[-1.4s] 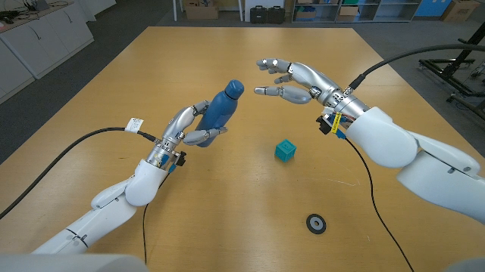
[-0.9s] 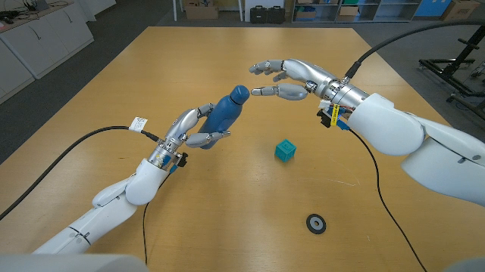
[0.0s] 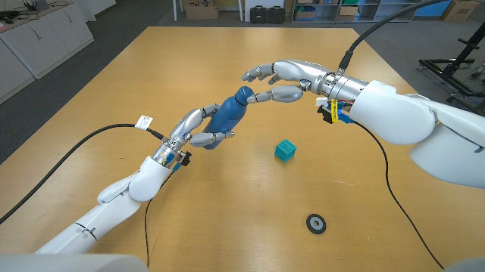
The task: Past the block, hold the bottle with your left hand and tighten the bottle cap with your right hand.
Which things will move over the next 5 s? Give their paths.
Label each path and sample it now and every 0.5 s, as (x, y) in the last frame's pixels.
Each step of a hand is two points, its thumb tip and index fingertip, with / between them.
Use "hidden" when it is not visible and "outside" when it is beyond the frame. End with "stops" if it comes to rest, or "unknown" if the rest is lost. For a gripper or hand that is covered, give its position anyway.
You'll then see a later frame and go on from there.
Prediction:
right robot hand: (247, 100)/(242, 78) (248, 101)/(242, 80) (248, 100)/(242, 84) (247, 100)/(242, 86) (246, 100)/(242, 87) (247, 103)/(244, 89) (249, 103)/(246, 90) (249, 102)/(249, 91) (249, 101)/(250, 92) stops

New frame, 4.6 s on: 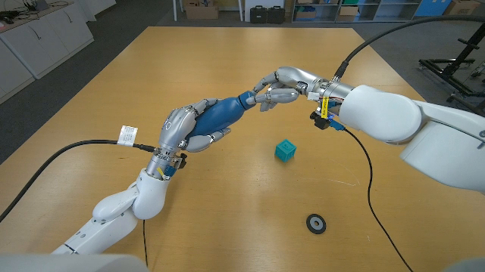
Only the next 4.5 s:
blue bottle: (217, 118) (218, 118) (220, 118) (218, 117) (216, 116) (213, 114) (209, 110) (205, 101) (196, 95) (186, 91)
left robot hand: (230, 129)/(225, 104) (231, 129)/(226, 104) (233, 129)/(227, 104) (232, 128)/(225, 103) (230, 126)/(222, 100) (228, 123)/(220, 98) (225, 115)/(215, 91) (220, 102)/(207, 83) (208, 94)/(195, 80) (197, 88)/(183, 78)
right robot hand: (246, 100)/(252, 93) (246, 99)/(254, 94) (247, 95)/(261, 99) (252, 87)/(269, 101) (259, 80)/(272, 89) (266, 74)/(275, 78) (277, 72)/(281, 74) (295, 76)/(290, 77) (306, 80)/(294, 82) (307, 83)/(295, 87)

